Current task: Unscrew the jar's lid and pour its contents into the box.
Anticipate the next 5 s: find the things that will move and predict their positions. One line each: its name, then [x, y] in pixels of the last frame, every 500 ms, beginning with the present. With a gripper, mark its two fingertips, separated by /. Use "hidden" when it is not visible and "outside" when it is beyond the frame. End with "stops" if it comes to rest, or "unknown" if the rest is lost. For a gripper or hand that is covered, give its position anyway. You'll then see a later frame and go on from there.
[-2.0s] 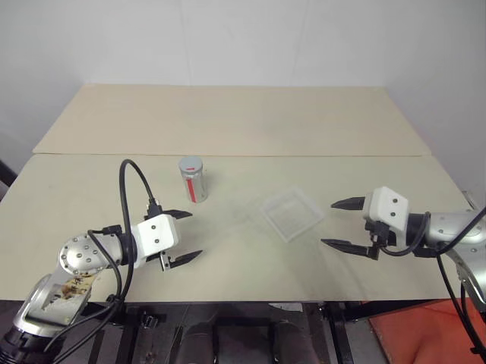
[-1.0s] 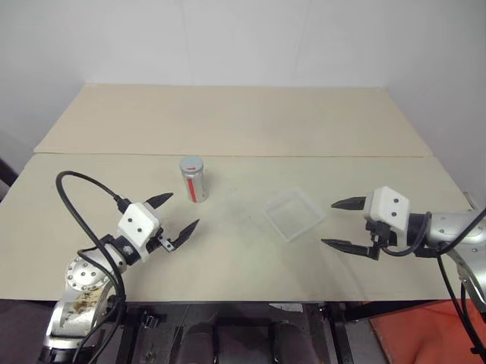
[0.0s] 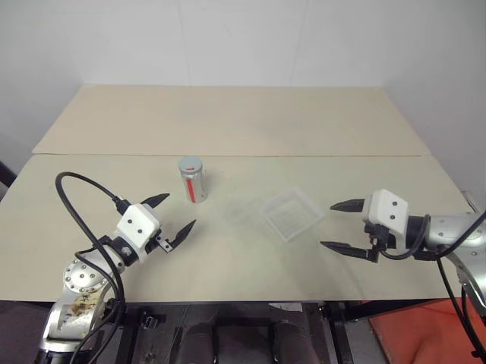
silver jar with red stripe: [194, 182] [194, 182] [194, 182] [194, 182] [197, 181] [205, 181] [240, 180] [256, 186] [254, 188] [253, 191] [249, 204]
grey lid with red arrow: [191, 165] [191, 165] [191, 165] [193, 165] [197, 165] [205, 164] [240, 163] [257, 168] [256, 170] [254, 173] [251, 185]
left gripper: [169, 194]/[196, 219] [167, 194]/[194, 218] [176, 180]/[207, 194] [180, 172]/[210, 182] [186, 170]/[208, 175] [195, 169]/[216, 173] [231, 167]/[252, 176] [246, 173]/[266, 187] [245, 174]/[265, 190] [244, 177]/[263, 192] [241, 188]/[260, 204]
right gripper: [330, 208]/[320, 242] [329, 208]/[319, 242] [323, 204]/[312, 237] [322, 205]/[310, 239] [322, 204]/[310, 238] [315, 192]/[299, 224] [281, 151]/[253, 176] [264, 146]/[234, 167] [260, 151]/[233, 172] [256, 156]/[237, 172] [253, 168]/[240, 188]

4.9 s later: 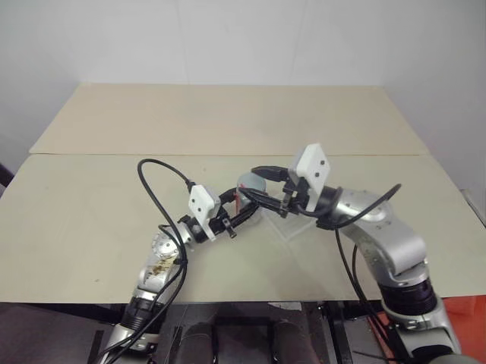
silver jar with red stripe: [250, 203] [248, 206] [249, 193] [249, 193] [249, 194] [253, 219] [251, 216] [246, 201] [242, 191] stops
grey lid with red arrow: [251, 185] [248, 187] [250, 175] [251, 175] [250, 177] [256, 201] [253, 199] [247, 184] [244, 173] stops
left gripper: [242, 188]/[260, 204] [238, 190]/[260, 202] [240, 179]/[257, 198] [240, 179]/[257, 197] [240, 180]/[257, 198] [245, 200]/[265, 223] [242, 198]/[263, 220] [236, 185]/[256, 203] [232, 176]/[251, 193] stops
right gripper: [251, 170]/[238, 189] [259, 162]/[248, 184] [260, 158]/[233, 184] [258, 160]/[231, 182] [254, 162]/[234, 180] [247, 186]/[247, 214] [246, 183]/[243, 214] [249, 166]/[229, 194] [256, 150]/[224, 174] [254, 154]/[223, 177] [248, 158]/[225, 174]

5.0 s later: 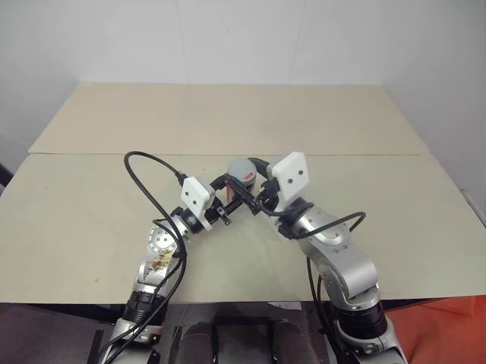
silver jar with red stripe: [241, 190] [248, 203] [256, 216] [260, 214] [262, 212] [256, 212] [248, 213] [247, 210] [251, 207] [244, 201] [242, 202]
grey lid with red arrow: [242, 171] [250, 185] [257, 199] [262, 198] [264, 197] [258, 196] [249, 197] [249, 193] [252, 189] [245, 184] [243, 186]
left gripper: [231, 174]/[250, 193] [239, 187]/[258, 206] [247, 199]/[266, 220] [252, 198]/[269, 220] [253, 196]/[270, 218] [247, 196]/[266, 216] [238, 197]/[260, 215] [238, 194]/[257, 215] [241, 191]/[259, 212] [234, 186]/[254, 205] [233, 187]/[255, 202]
right gripper: [248, 158]/[225, 174] [247, 172]/[238, 195] [246, 186]/[252, 216] [257, 178]/[258, 217] [250, 169]/[240, 206] [257, 171]/[247, 207] [264, 171]/[254, 207] [250, 168]/[237, 203] [245, 167]/[230, 199] [261, 167]/[246, 199] [272, 173]/[259, 205]

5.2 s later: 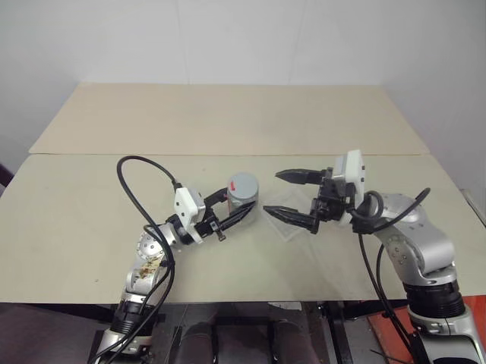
silver jar with red stripe: [242, 202] [246, 200] [247, 198] [249, 202] [252, 217] [254, 214] [255, 194] [264, 181] [284, 165] [303, 165] [296, 160]
grey lid with red arrow: [243, 187] [246, 183] [247, 180] [249, 185] [254, 189] [305, 202] [362, 239] [358, 256] [365, 264] [371, 268] [370, 267]
left gripper: [232, 187]/[255, 202] [236, 184]/[255, 204] [238, 182]/[255, 203] [239, 187]/[257, 208] [242, 201]/[262, 223] [245, 198]/[266, 218] [248, 180]/[267, 197] [259, 168]/[274, 182] [286, 158]/[294, 157] [311, 165]/[318, 170] [301, 157]/[311, 163]
right gripper: [275, 174]/[263, 207] [257, 163]/[240, 197] [248, 164]/[231, 194] [247, 169]/[234, 194] [249, 173]/[241, 200] [302, 189]/[290, 210] [364, 228]/[345, 243] [359, 235]/[337, 253] [345, 210]/[324, 239] stops

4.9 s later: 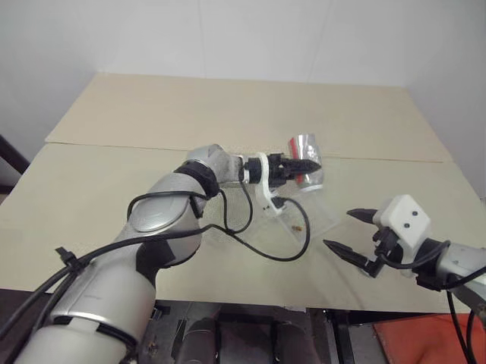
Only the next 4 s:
silver jar with red stripe: [306, 163] [257, 146] [233, 175] [231, 178] [229, 179] [227, 179] stops
grey lid with red arrow: [371, 268] [363, 260] [363, 260] [363, 260] [363, 260] [361, 258] [361, 258] [357, 256] [357, 256]
left gripper: [314, 162]/[321, 167] [248, 136]/[268, 147] [226, 165]/[243, 171] [220, 174]/[243, 182] [215, 184]/[242, 193] [192, 185]/[214, 213] [184, 200]/[200, 233] [150, 202]/[169, 236] [135, 211]/[158, 244]
right gripper: [346, 212]/[323, 240] [337, 213]/[314, 240] [329, 209]/[308, 234] [325, 214]/[305, 241] [323, 218]/[305, 245] [350, 217]/[335, 249] [355, 212]/[339, 245] [333, 196]/[323, 231] [323, 195]/[317, 231]

